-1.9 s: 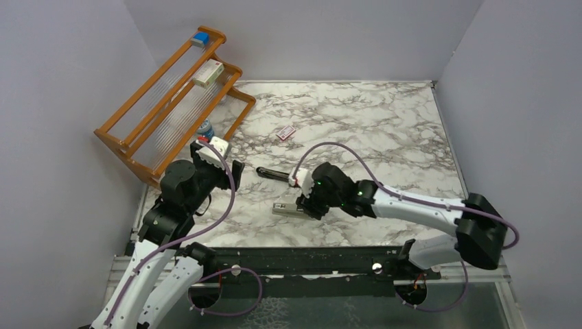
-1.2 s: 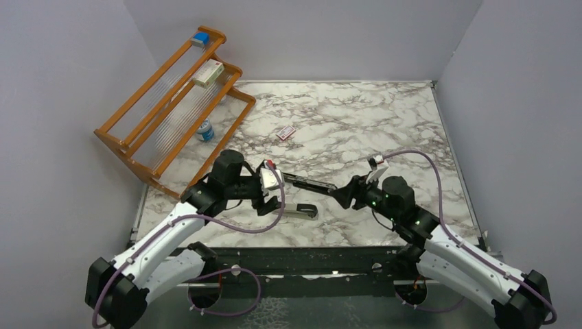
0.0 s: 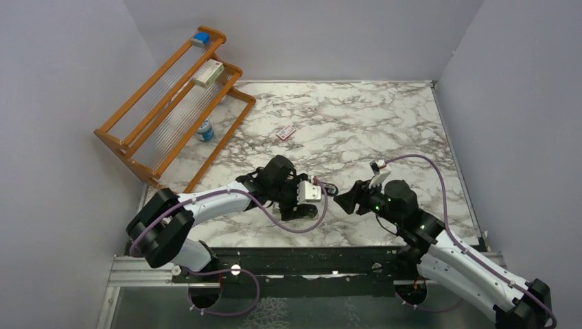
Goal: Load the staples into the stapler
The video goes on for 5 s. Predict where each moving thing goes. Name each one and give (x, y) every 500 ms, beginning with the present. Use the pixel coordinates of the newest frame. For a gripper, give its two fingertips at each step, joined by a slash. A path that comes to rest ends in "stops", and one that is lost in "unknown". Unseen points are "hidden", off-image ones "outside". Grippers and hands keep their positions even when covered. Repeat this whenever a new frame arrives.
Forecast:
beige and silver stapler: (296, 210) (296, 210) (296, 210) (296, 199) (297, 195) (297, 196) (297, 196) (301, 195) stops
robot's left gripper: (304, 196)/(305, 217) (307, 204)/(307, 218) (307, 206)/(307, 212) (302, 192)/(304, 198) (304, 186)/(307, 193) (305, 188)/(308, 194) (306, 187)/(309, 194) (289, 184)/(293, 191) (257, 186)/(263, 194) (223, 169)/(240, 181) (267, 173)/(280, 192)
robot's right gripper: (335, 197)/(346, 194) (335, 198)/(346, 194) (335, 197)/(346, 195) (334, 191)/(342, 193) (324, 186)/(331, 189) (319, 185)/(324, 187) (316, 186)/(317, 186) (324, 189)/(324, 189) (328, 177)/(328, 177) (336, 175)/(336, 175) (333, 175)/(333, 175)

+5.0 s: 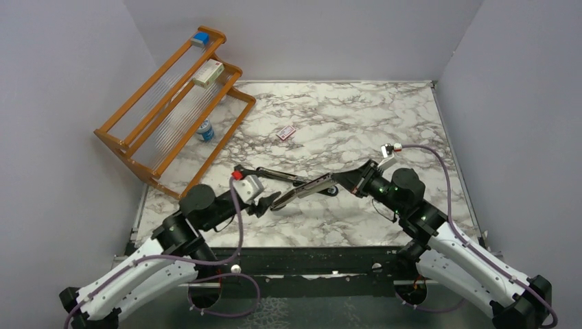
beige and silver stapler: (302, 191) (300, 193) (298, 194) (298, 195) (298, 195) (296, 197) (291, 203) (289, 205) (289, 201) (290, 197) (290, 196)
robot's left gripper: (268, 173)/(281, 192) (300, 187)/(304, 205) (301, 187)/(305, 205) (299, 183)/(303, 200) (299, 191)/(301, 199) (298, 192)/(299, 198) (288, 203)/(288, 209) (293, 206)/(291, 211) (298, 199)/(296, 204) (299, 196)/(297, 201) (300, 193)/(297, 204)
robot's right gripper: (333, 175)/(333, 175) (332, 177)/(332, 177) (331, 178)/(331, 178) (330, 179)/(330, 179) (329, 178)/(329, 178) (330, 180)/(331, 180) (350, 169)/(354, 169) (352, 172)/(357, 173) (359, 179)/(365, 180) stops

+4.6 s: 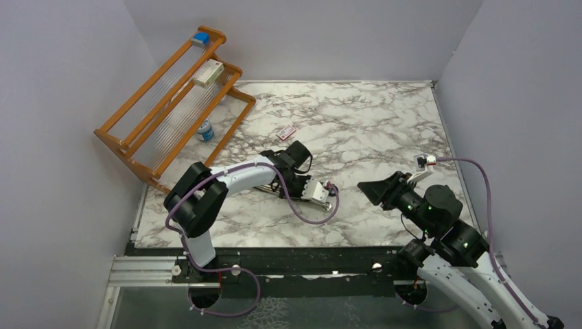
small red and white staple box: (286, 133) (286, 133) (286, 133) (286, 133) (286, 133) (286, 133) (286, 133) (286, 133) (286, 133) hidden (307, 151)
robot's left gripper: (299, 196)/(297, 201) (301, 190)/(297, 205) (295, 151)/(299, 174) (264, 146)/(284, 158) (256, 147)/(281, 146) (259, 126)/(282, 128) (272, 125)/(289, 135) (277, 123)/(292, 135) (283, 129)/(292, 137) (289, 134)/(294, 141) (316, 152)/(317, 162)
robot's right gripper: (360, 182)/(365, 183) (360, 182)/(366, 183) (364, 177)/(370, 178) (356, 162)/(365, 161) (334, 157)/(347, 154) (319, 155)/(332, 151) (334, 185)/(345, 181) (334, 186)/(346, 183) (335, 189)/(347, 185) (345, 175)/(357, 172) (357, 165)/(369, 162)

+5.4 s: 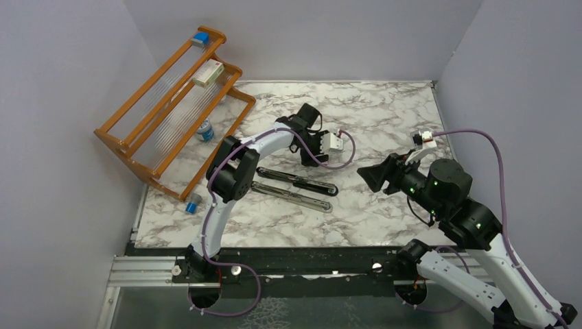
robot's left gripper: (319, 152)/(318, 166) (318, 144)/(319, 161) (276, 109)/(294, 124) (253, 113)/(277, 117) (251, 126)/(275, 128) (251, 128)/(275, 130) (254, 130)/(277, 132) (255, 132)/(278, 134) (269, 129)/(286, 127) (281, 131)/(291, 125) (292, 144)/(299, 139)
robot's right gripper: (359, 168)/(372, 165) (361, 166)/(375, 164) (353, 151)/(368, 145) (324, 154)/(332, 141) (323, 155)/(326, 143) (321, 161)/(324, 149) (320, 164)/(321, 152) (320, 163)/(321, 156) stops

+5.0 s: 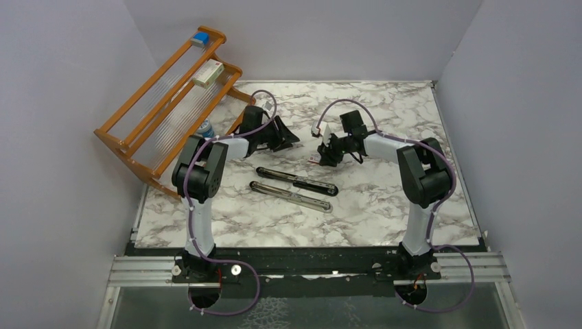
robot's left gripper: (293, 144)/(299, 139) (298, 150)/(303, 146) (304, 155)/(309, 152) (304, 156)/(309, 153) (306, 156)/(310, 153) (309, 156)/(313, 153) (311, 157)/(314, 155) (310, 158)/(313, 155) (308, 158)/(311, 156) stops

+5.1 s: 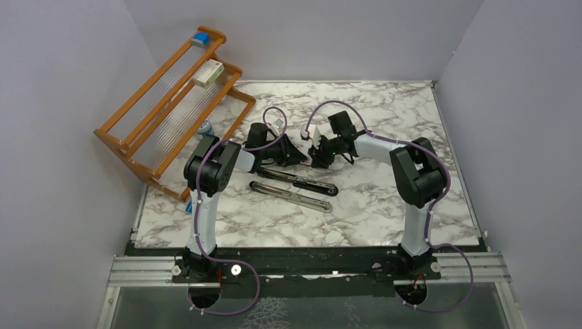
robot's right gripper: (312, 166)/(314, 159) (312, 166)/(314, 159) (311, 166)/(313, 159) (311, 166)/(313, 159) (311, 169)/(314, 158) (316, 155)/(325, 145) (322, 144)/(335, 142) (321, 152)/(333, 153) (319, 153)/(331, 155) stops

